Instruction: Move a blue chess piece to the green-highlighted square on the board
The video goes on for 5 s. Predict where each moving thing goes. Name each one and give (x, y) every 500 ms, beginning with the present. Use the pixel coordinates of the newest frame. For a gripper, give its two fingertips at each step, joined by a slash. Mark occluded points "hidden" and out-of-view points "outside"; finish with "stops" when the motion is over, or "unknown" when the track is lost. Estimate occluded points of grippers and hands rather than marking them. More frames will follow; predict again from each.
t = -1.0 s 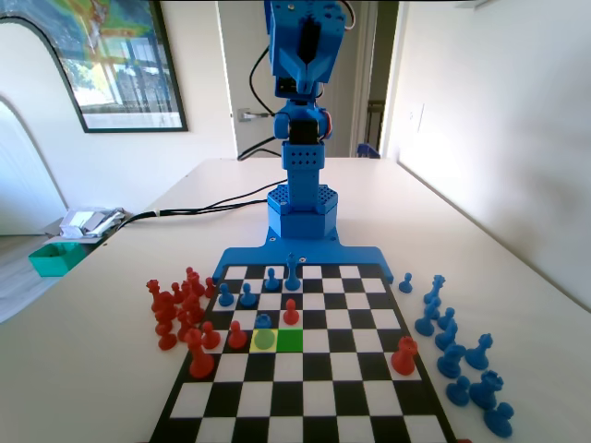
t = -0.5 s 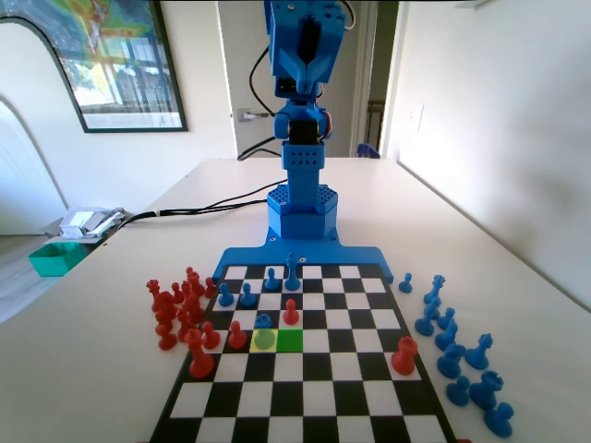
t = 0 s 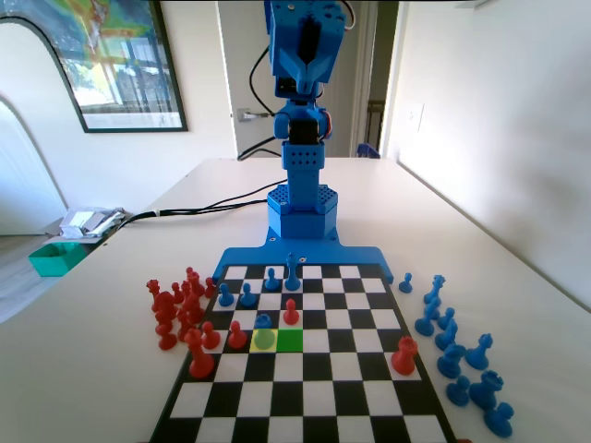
gripper: (297, 114)/(297, 114) (297, 115)/(301, 115) (296, 98)/(296, 98) (263, 152)/(263, 152) (253, 256)/(258, 257) (262, 306)/(277, 317) (254, 325)/(269, 337) (259, 332)/(274, 344) (259, 343)/(274, 355) (255, 351)/(267, 361) (253, 353)/(263, 361)

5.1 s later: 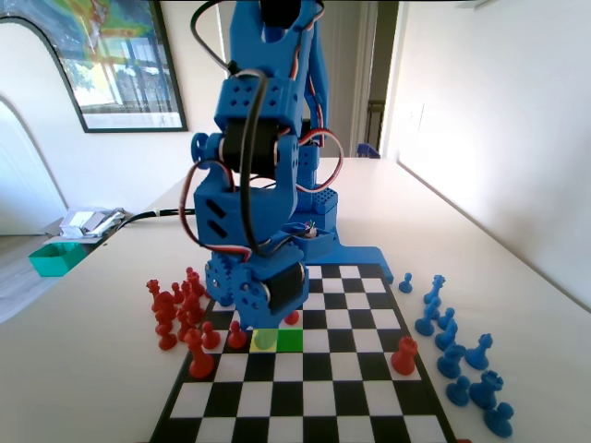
blue rook: (263, 331) (261, 331) (272, 329) (288, 330) stops
gripper: (252, 354)/(263, 362) (254, 350)/(259, 353) (269, 348)/(273, 351) (279, 350)/(284, 353) (282, 350)/(289, 354) (279, 351)/(298, 364) (252, 327)/(252, 327) (241, 191)/(241, 191) (289, 140)/(289, 140) (298, 142)/(298, 142) (298, 120)/(298, 120)

